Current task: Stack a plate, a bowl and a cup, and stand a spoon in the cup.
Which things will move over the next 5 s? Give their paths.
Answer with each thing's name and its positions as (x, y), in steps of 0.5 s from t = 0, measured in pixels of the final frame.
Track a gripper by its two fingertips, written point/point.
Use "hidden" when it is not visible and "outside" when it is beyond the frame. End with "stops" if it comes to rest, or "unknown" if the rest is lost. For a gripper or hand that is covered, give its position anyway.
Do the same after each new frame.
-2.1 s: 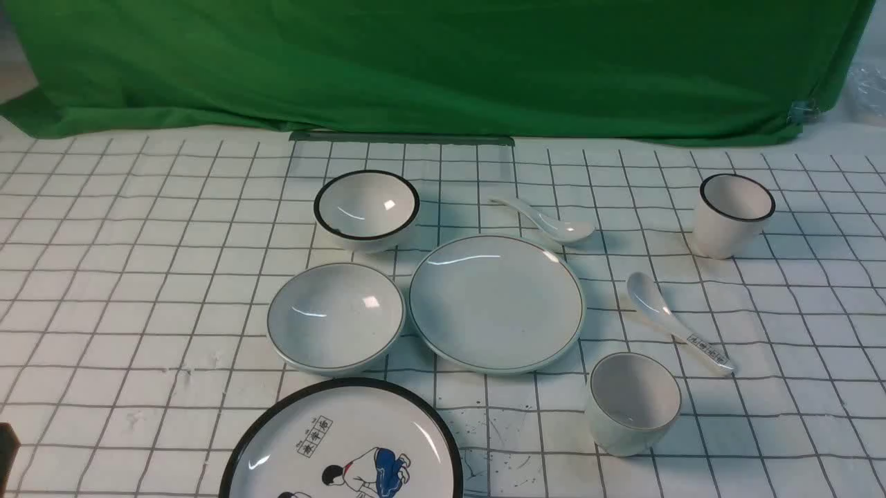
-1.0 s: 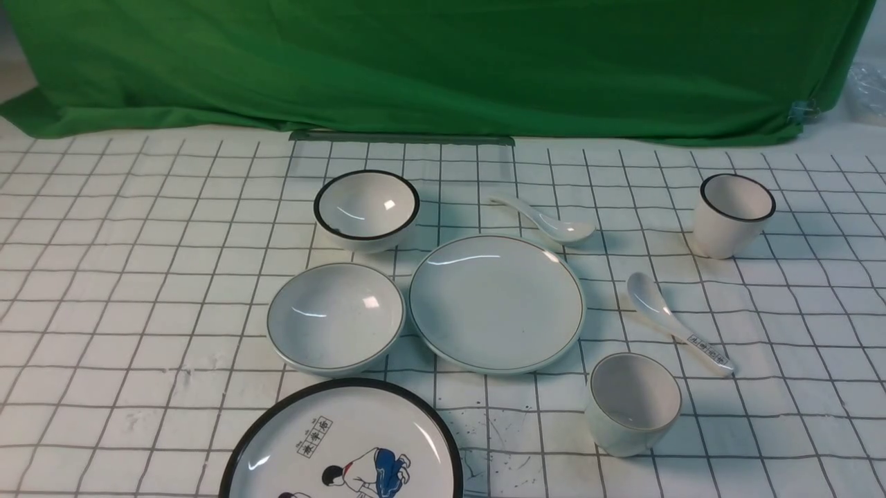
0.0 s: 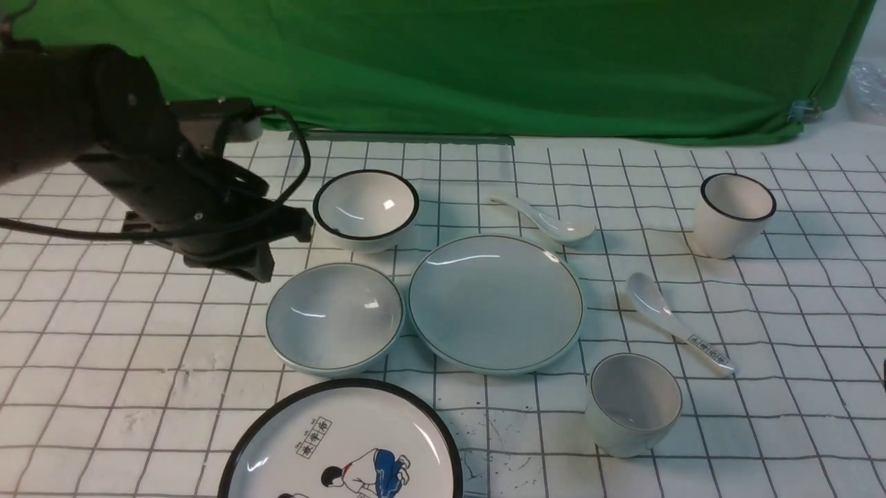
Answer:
pale bowl with thin rim: (335, 318) (395, 303) (455, 288) (515, 273) (496, 281) (489, 285) stops
pale cup with thin rim: (633, 404) (633, 404) (633, 404) (633, 404) (633, 404) (614, 361) (524, 219) (489, 267) stops
plain white spoon: (547, 221) (547, 221) (547, 221) (547, 221) (547, 221) (547, 221) (547, 221) (547, 221) (547, 221) (547, 221) (552, 162)
robot's left gripper: (261, 269)/(266, 269) (262, 316)/(306, 315) (323, 256)/(327, 256) (465, 269)/(469, 268) (446, 278)/(451, 278) (418, 274)/(458, 275) (357, 162)/(357, 162) (331, 157)/(331, 157) (321, 160)/(322, 161) (315, 172)/(315, 172) (313, 171)/(313, 171)
robot's right gripper: outside (874, 307)/(879, 307) (863, 301)/(868, 301) (730, 324)/(771, 316) (644, 379)/(698, 362) (656, 348)/(663, 345) (538, 208)/(545, 206) (507, 248)/(522, 242) (509, 109)/(552, 93) (510, 207)/(547, 192) (524, 210)/(537, 204)

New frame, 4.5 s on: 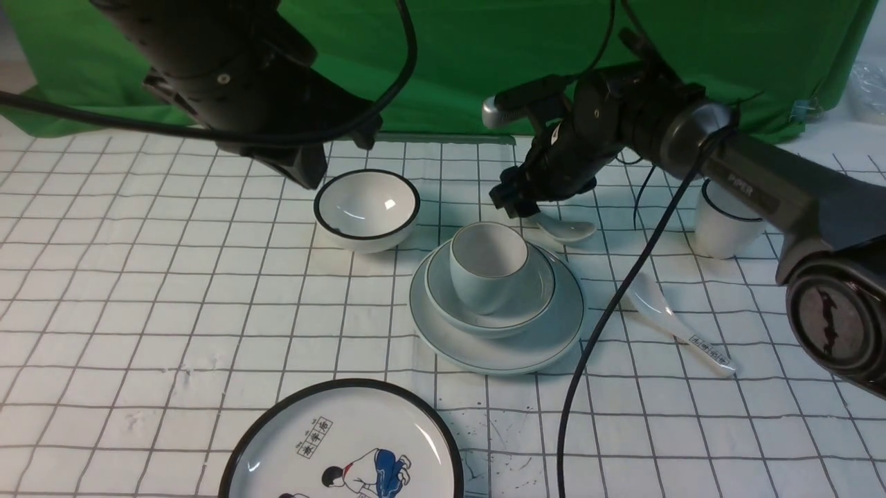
plain white spoon: (547, 221) (552, 162) (556, 102) (535, 104) (491, 177) (478, 209) (479, 225) stops
robot's left gripper: (315, 172)/(315, 172) (313, 171)/(313, 171) (314, 162)/(315, 162) (309, 166)/(310, 166) (267, 123)/(267, 123) (266, 118)/(266, 118) (262, 121)/(263, 121) (135, 32)/(136, 32) outside outside outside
robot's right gripper: (510, 207)/(547, 192) (524, 210)/(537, 204) outside (518, 72)/(537, 69) (467, 146)/(483, 141) (455, 182)/(470, 177) (451, 185)/(479, 175) (700, 151)/(703, 150) outside outside outside

